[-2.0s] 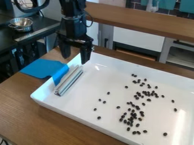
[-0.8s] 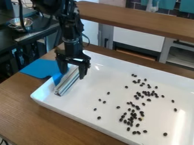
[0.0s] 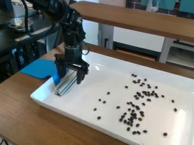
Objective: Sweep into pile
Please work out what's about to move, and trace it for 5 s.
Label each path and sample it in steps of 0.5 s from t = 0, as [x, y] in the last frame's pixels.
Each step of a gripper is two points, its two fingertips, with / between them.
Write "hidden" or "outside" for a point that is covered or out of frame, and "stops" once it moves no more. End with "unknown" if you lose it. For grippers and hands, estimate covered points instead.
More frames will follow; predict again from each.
silver metal bar: [69, 81] [71, 83] [82, 90] [94, 97] [108, 106] [129, 115] [128, 102] [127, 90] [122, 82] [111, 80] [106, 77]
dark coffee beans: [137, 107] [137, 107] [137, 107] [138, 107] [139, 107] [145, 109] [152, 112] [159, 114] [163, 116] stops
black robot gripper: [62, 78]/[79, 84] [65, 83]/[74, 88] [76, 89]/[86, 95] [89, 96]/[99, 102] [103, 104]/[113, 111] [123, 112]/[134, 120] [122, 101]/[133, 108] [121, 89]/[132, 95] [116, 82]/[127, 87] [105, 80]/[115, 85] [101, 77]/[109, 82]

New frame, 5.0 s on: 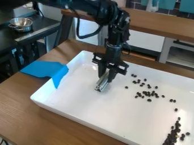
silver metal bar: [106, 77] [109, 79] [112, 81] [130, 90] [139, 94] [152, 102] [162, 109] [156, 105] [125, 81] [116, 80] [117, 83]
dark coffee beans: [163, 116] [163, 116] [163, 116] [164, 116] [165, 117] [170, 119] [175, 121] stops
black robot gripper: [101, 77]/[109, 82] [103, 80]/[112, 84] [106, 81]/[115, 86] [125, 90]/[134, 96] [134, 93]/[143, 100] [147, 102]/[157, 109] [156, 108]/[167, 115] [150, 104]/[161, 110] [119, 81]/[129, 85] [111, 80]/[121, 84] [111, 83]/[121, 87]

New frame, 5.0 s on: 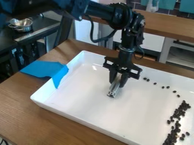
silver metal bar: [117, 83] [121, 83] [131, 87] [154, 100] [166, 108] [157, 107] [115, 88] [105, 106] [114, 114] [127, 121] [145, 129]
black robot gripper: [111, 83]/[121, 87] [116, 84]/[125, 88] [125, 87]/[135, 91] [149, 99]/[160, 104] [160, 106]/[172, 113] [151, 105]/[163, 112] [109, 86]/[119, 92] [101, 105]/[110, 112] [109, 112]/[119, 120] [121, 118]/[132, 127] [139, 127]/[151, 134]

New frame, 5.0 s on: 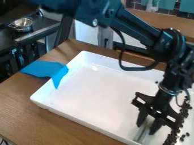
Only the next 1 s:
silver metal bar: [145, 129] [149, 117] [125, 93]
black robot gripper: [139, 127]/[151, 134] [142, 115]/[155, 121] [119, 92]/[130, 96]

